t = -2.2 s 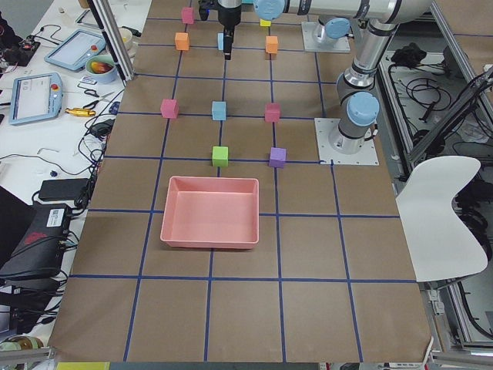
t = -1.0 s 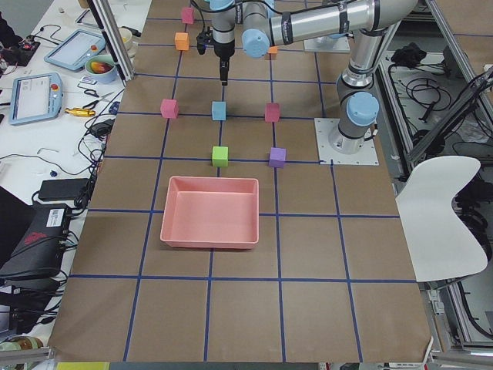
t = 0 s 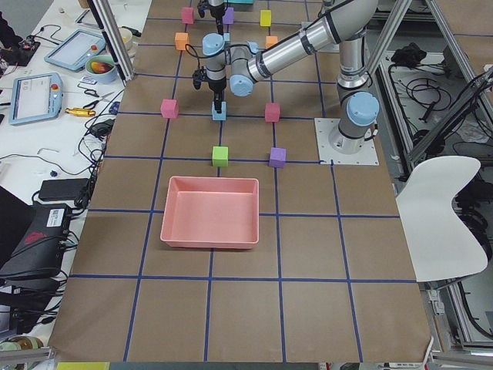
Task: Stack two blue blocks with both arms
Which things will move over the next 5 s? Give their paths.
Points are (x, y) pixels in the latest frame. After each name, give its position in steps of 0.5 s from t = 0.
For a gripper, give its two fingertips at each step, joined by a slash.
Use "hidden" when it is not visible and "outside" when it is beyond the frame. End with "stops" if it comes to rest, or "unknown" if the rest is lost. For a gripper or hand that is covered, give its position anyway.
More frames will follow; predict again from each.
light blue block: (219, 111) (219, 111) (219, 112) (217, 110) (215, 107) (212, 101) (210, 95) (212, 89) (215, 82) (218, 75) (225, 69)
light blue block: (223, 42) (223, 42) (223, 42) hidden hidden hidden (234, 75) stops
left gripper: (219, 113)/(219, 103) (218, 115)/(218, 106) (218, 116)/(218, 108) (217, 115)/(217, 108) (214, 112)/(214, 104) (212, 107)/(212, 99) (209, 101)/(209, 93) (211, 94)/(211, 87) (214, 87)/(214, 80) (218, 81)/(218, 74) (225, 74)/(225, 67)
right gripper: (221, 35)/(221, 28) (222, 39)/(222, 32) (223, 43)/(223, 36) (226, 49)/(226, 43) (230, 58)/(230, 51) (232, 66)/(232, 59) (234, 74)/(234, 68) (233, 70)/(233, 63) (231, 60)/(231, 53) (230, 50)/(230, 42) outside

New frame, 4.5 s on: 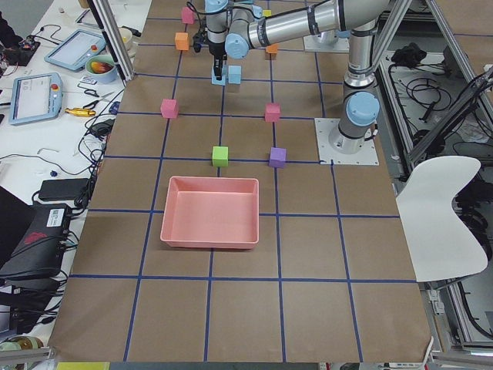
light blue block: (219, 75) (226, 69) (232, 63) stops
left gripper: (218, 80)/(218, 73) (225, 74)/(225, 67) (232, 68)/(232, 61) (232, 68)/(232, 61) (233, 69)/(233, 62) (233, 69)/(233, 62) (233, 69)/(233, 61) (229, 65)/(229, 56) (223, 59)/(223, 50) stops

